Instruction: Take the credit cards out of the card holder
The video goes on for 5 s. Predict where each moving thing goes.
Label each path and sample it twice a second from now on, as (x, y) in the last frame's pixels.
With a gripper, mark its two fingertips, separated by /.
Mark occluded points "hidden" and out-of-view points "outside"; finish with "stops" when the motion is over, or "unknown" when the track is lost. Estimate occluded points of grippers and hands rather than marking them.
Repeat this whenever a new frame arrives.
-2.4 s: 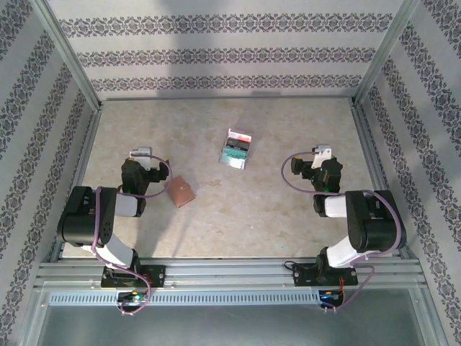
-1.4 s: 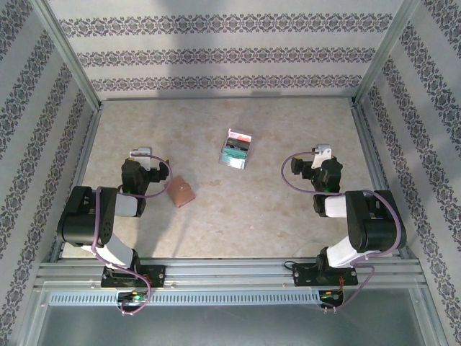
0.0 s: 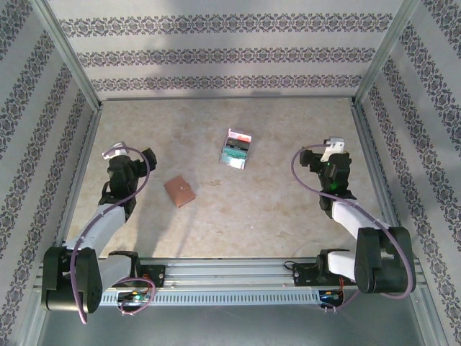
brown leather card holder: (180, 191) (180, 191) (180, 191) (180, 191) (185, 189) (191, 187) (198, 185) (210, 176) (217, 173) (218, 171) (227, 164)
robot's left gripper: (124, 159)/(147, 148) (155, 184)/(173, 173) (166, 192)/(177, 184) (167, 190)/(178, 183) (177, 186)/(187, 180) (181, 186)/(186, 183) (191, 178)/(193, 177) (205, 170)/(206, 169) (211, 167)/(212, 166) (212, 165)/(215, 163) (211, 161)/(217, 156)
robot's right gripper: (308, 145)/(333, 148) (305, 150)/(331, 155) (301, 156)/(327, 161) (295, 157)/(321, 162) (291, 157)/(317, 161) (289, 156)/(314, 160) (269, 161)/(289, 168) (227, 177)/(244, 182) (213, 171)/(225, 175) (215, 170)/(221, 172) (225, 166)/(228, 167)

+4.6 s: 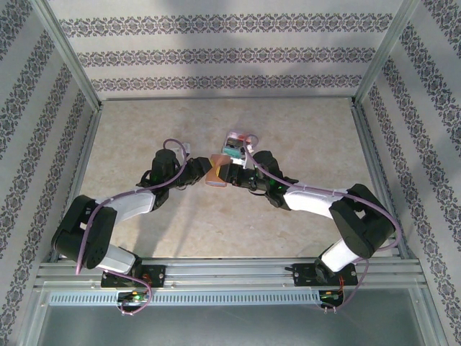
brown leather card holder: (218, 170) (230, 162) (235, 157) (234, 160) (235, 161) (233, 167) stops
robot's left gripper: (213, 164)/(215, 162) (211, 158)/(216, 154) (223, 158)/(229, 158) (230, 158)/(232, 159) (232, 160)/(232, 160) (230, 165)/(231, 166) stops
robot's right gripper: (216, 171)/(221, 172) (229, 163)/(232, 164) (236, 160)/(237, 159) (236, 163)/(237, 162) (238, 162)/(241, 159) (245, 158)/(255, 159) (242, 164)/(250, 166) (236, 162)/(242, 165) (232, 163)/(241, 166) (233, 163)/(238, 165) (239, 166)/(240, 166)

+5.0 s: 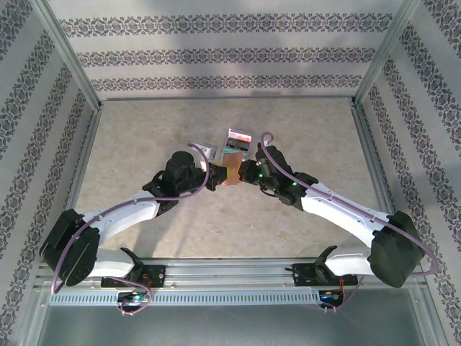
brown leather card holder: (231, 169) (231, 168) (233, 164) (235, 161) (237, 160) (236, 161) (234, 167) (233, 170) (235, 173) stops
robot's left gripper: (230, 167)/(230, 167) (229, 166)/(229, 166) (231, 163)/(232, 164) (230, 158)/(231, 158) (232, 158)/(233, 158) (233, 158)/(234, 158) (234, 165)/(239, 164) (234, 168)/(242, 165) stops
robot's right gripper: (239, 166)/(240, 167) (250, 164)/(259, 167) (241, 169)/(253, 171) (249, 165)/(257, 167) (246, 159)/(252, 162) (248, 159)/(250, 161) (246, 164)/(247, 164) stops

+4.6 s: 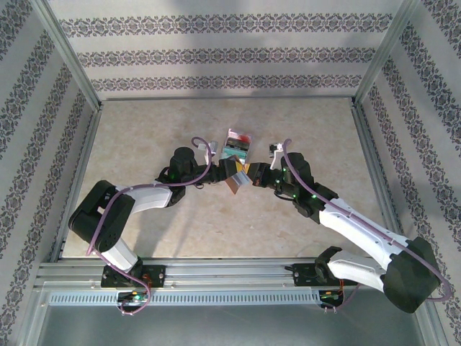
brown leather card holder: (236, 173) (237, 172) (238, 170) (238, 170) (239, 170) (242, 171) (248, 180) (250, 183) (250, 184) (249, 189) (236, 169)
robot's left gripper: (235, 169)/(242, 166) (236, 169)/(241, 167) (236, 168)/(240, 166) (237, 167)/(241, 166) (238, 168)/(241, 167) (239, 166)/(242, 164) (240, 164)/(241, 164) (228, 165)/(239, 165) (238, 173)/(251, 174) (243, 181)/(243, 181) (234, 162)/(234, 162)
robot's right gripper: (245, 167)/(245, 167) (248, 166)/(248, 166) (246, 167)/(253, 168) (243, 173)/(248, 172) (244, 172)/(246, 172) (239, 175)/(243, 175) (241, 172)/(247, 171) (259, 174)/(263, 175) (267, 178)/(274, 181) (272, 185)/(281, 190) (267, 180)/(277, 188)

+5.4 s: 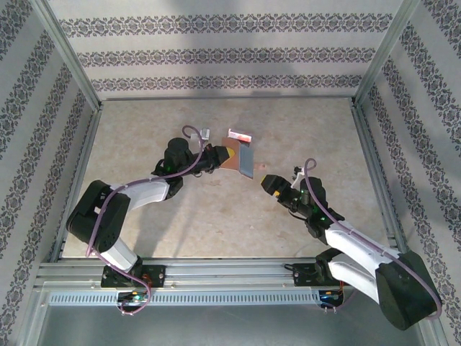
brown leather card holder: (237, 157) (237, 153) (237, 150) (236, 148) (238, 143) (237, 141) (239, 144) (240, 149) (240, 150) (239, 153) (236, 154)
robot's left gripper: (235, 151)/(235, 151) (235, 149)/(235, 148) (235, 146)/(235, 146) (234, 144)/(234, 144) (233, 139)/(233, 139) (230, 136)/(230, 136) (228, 144)/(228, 144) (229, 146)/(229, 146) (229, 148)/(229, 148) (230, 151)/(231, 150) (232, 154)/(232, 153)
robot's right gripper: (261, 178)/(270, 186) (253, 166)/(261, 173) (245, 156)/(249, 161) (247, 155)/(249, 160) (245, 155)/(246, 157) (248, 151)/(248, 151) (254, 150)/(254, 149) (255, 151)/(255, 151) (258, 150)/(258, 150) (257, 152)/(257, 152) (253, 153)/(253, 153)

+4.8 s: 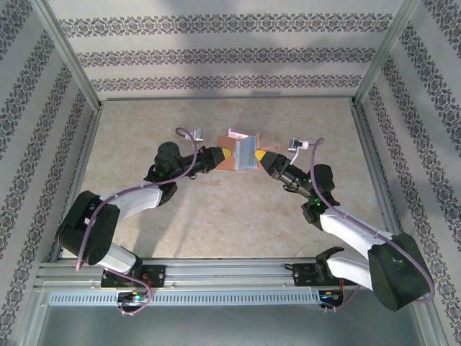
brown leather card holder: (238, 153) (233, 155) (235, 158) (236, 160) (237, 163) (237, 163) (237, 164) (237, 164) (238, 172) (235, 189) (233, 199)
robot's left gripper: (231, 152)/(231, 152) (232, 157)/(235, 154) (235, 158)/(238, 153) (243, 161)/(245, 156) (244, 162)/(246, 157) (245, 163)/(247, 158) (244, 164)/(247, 158) (244, 162)/(247, 159) (242, 165)/(243, 165) (232, 186)/(234, 185) (230, 194)/(236, 192)
robot's right gripper: (256, 153)/(256, 153) (251, 153)/(251, 153) (256, 156)/(256, 156) (248, 158)/(248, 158) (250, 158)/(250, 158) (248, 159)/(248, 159) (246, 159)/(246, 159) (247, 158)/(247, 158) (253, 163)/(256, 164) (266, 181)/(278, 185) (255, 184)/(266, 186)

